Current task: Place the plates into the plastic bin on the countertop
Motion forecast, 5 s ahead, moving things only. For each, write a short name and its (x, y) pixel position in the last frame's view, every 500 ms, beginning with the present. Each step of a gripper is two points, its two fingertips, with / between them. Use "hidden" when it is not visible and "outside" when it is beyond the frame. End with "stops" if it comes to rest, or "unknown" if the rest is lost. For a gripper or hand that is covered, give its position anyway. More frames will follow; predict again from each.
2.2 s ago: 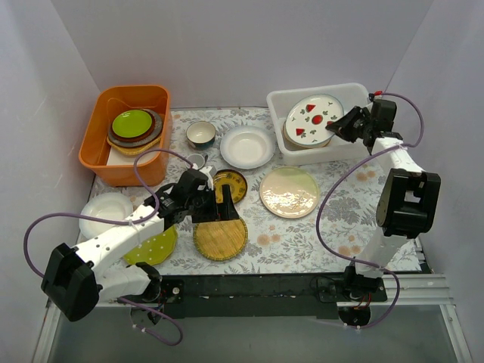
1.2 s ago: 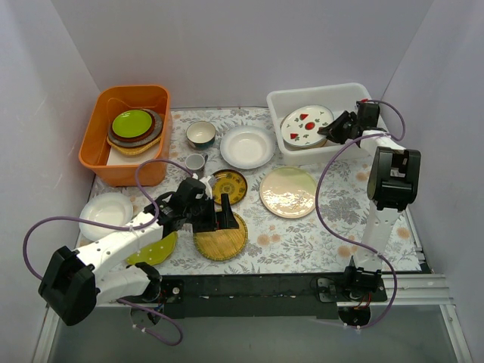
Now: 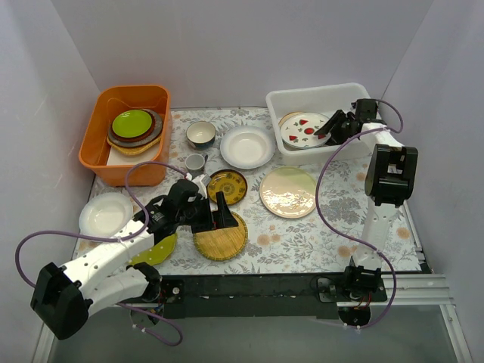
robot's left gripper: (216, 227)/(238, 223) (217, 226)/(238, 222) (216, 227)/(238, 223) (215, 227)/(236, 223) (213, 230)/(234, 225) (212, 230)/(233, 225) (214, 230)/(235, 223) (223, 223)/(243, 218) (226, 225)/(246, 221) stops
robot's right gripper: (316, 134)/(323, 142) (320, 130)/(333, 143) (330, 105)/(345, 118) (327, 105)/(342, 115) (314, 144)/(329, 150) (294, 177)/(308, 180) (300, 204)/(316, 209) (320, 207)/(329, 212) (315, 203)/(321, 208) (313, 204)/(316, 207) (313, 205)/(314, 205)

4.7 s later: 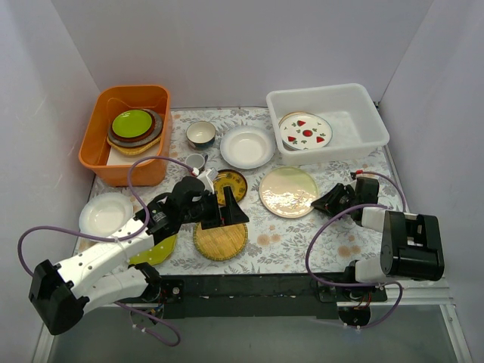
cream and green plate with twig motif: (289, 192) (288, 195) (290, 200) (292, 202) (293, 203) (293, 204) (292, 206) stops
robot's left gripper: (228, 223)/(249, 219) (228, 223)/(249, 219) (236, 222)/(256, 218) (254, 225)/(272, 223) (266, 221)/(281, 217) (275, 233)/(289, 229) (275, 235)/(288, 230) (272, 213)/(273, 213) (253, 208)/(254, 207) (258, 205)/(259, 204) (261, 206)/(263, 205)
robot's right gripper: (313, 204)/(315, 206) (314, 204)/(314, 204) (318, 207)/(318, 207) (321, 208)/(321, 208) (321, 208)/(321, 208) (320, 209)/(320, 209) (320, 213)/(320, 213) stops

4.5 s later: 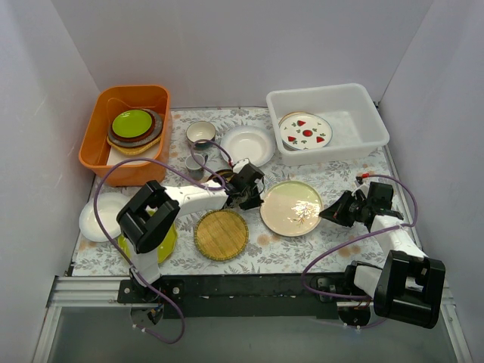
cream and green plate with twig motif: (291, 209) (291, 209) (291, 209) (289, 212) (285, 210) (285, 210) (290, 205) (295, 199) stops
robot's left gripper: (259, 204)/(260, 204) (262, 206)/(263, 206) (263, 206)/(264, 206) (266, 206)/(267, 206) (268, 207)/(269, 206) (275, 210)/(276, 210) (262, 214)/(269, 212) (258, 223)/(272, 217) (275, 236)/(290, 228) (281, 232)/(294, 225) (285, 230)/(288, 227)
robot's right gripper: (321, 214)/(321, 214) (321, 214)/(321, 214) (320, 215)/(320, 215) (313, 218)/(317, 221) (311, 217)/(313, 220) (314, 218)/(314, 218) (321, 209)/(321, 209) (324, 202)/(324, 202) (323, 200)/(323, 200) (320, 207)/(320, 207) (321, 214)/(321, 214)

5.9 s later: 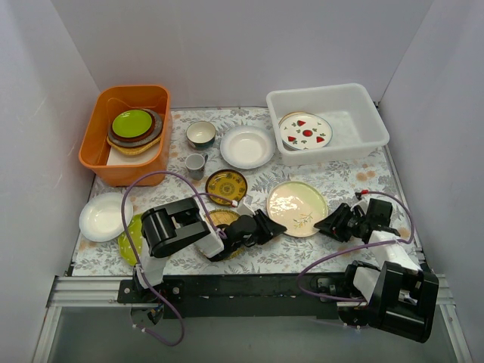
cream and green plate with twig motif: (297, 209) (297, 209) (303, 206) (302, 204) (298, 199) (296, 199) (295, 198) (294, 196) (296, 185) (296, 172) (301, 147)
robot's left gripper: (283, 230)/(286, 229) (283, 230)/(286, 228) (289, 222)/(291, 221) (290, 224)/(292, 222) (294, 231)/(296, 229) (292, 232)/(294, 230) (282, 243)/(296, 236) (275, 239)/(292, 232) (266, 231)/(283, 223) (258, 234)/(275, 225) (254, 237)/(273, 228)
robot's right gripper: (315, 225)/(319, 229) (311, 223)/(318, 230) (308, 227)/(313, 234) (310, 219)/(313, 225) (314, 211)/(315, 215) (313, 211)/(314, 214) (318, 194)/(318, 195) (318, 194)/(318, 194) (321, 180)/(322, 181) (323, 168)/(323, 169) (329, 144)/(329, 145)

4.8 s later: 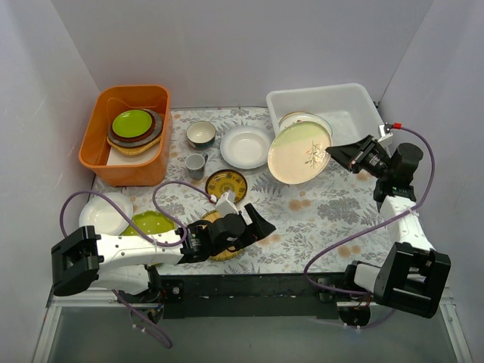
cream and green plate with twig motif: (299, 153) (304, 136) (308, 123) (313, 114) (310, 121) (308, 127) (309, 130) stops
robot's left gripper: (256, 235)/(274, 227) (249, 241)/(268, 233) (247, 244)/(266, 236) (244, 248)/(262, 241) (244, 248)/(262, 240) (243, 247)/(262, 240) (243, 247)/(261, 239) (243, 247)/(261, 239) (242, 244)/(261, 236) (234, 233)/(256, 225) (220, 231)/(243, 223)
robot's right gripper: (328, 149)/(328, 150) (331, 131)/(332, 132) (335, 121)/(335, 122) (338, 113)/(338, 114) (333, 119)/(333, 120) (331, 125)/(331, 126) (330, 126)/(332, 135) (333, 124)/(341, 135) (327, 127)/(341, 136) (340, 110)/(357, 119) (322, 119)/(339, 125)

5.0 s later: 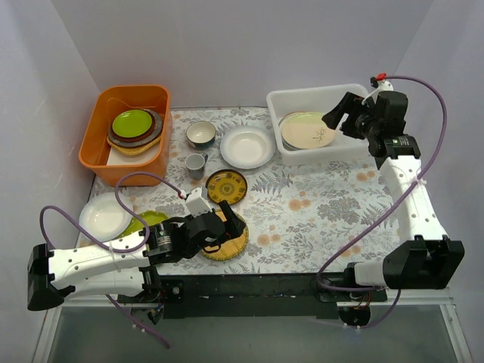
woven bamboo plate: (221, 235) (221, 235) (221, 235) (221, 235) (221, 235) (218, 236) (219, 233) (226, 217) (245, 194) (263, 157) (276, 128)
robot's left gripper: (220, 231)/(244, 223) (209, 235)/(234, 226) (201, 239)/(225, 228) (204, 242)/(228, 232) (204, 242)/(228, 232) (204, 242)/(227, 233) (209, 230)/(233, 222) (208, 218)/(234, 211) (204, 215)/(230, 207) (203, 219)/(229, 211) (202, 224)/(228, 216)
robot's right gripper: (324, 117)/(341, 123) (294, 174)/(309, 177) (266, 208)/(279, 208) (245, 231)/(257, 231) (237, 234)/(244, 234) (238, 236)/(238, 236) (240, 235)/(240, 235) (246, 217)/(246, 217) (266, 191)/(266, 191) (282, 163)/(282, 163) (302, 128)/(302, 128)

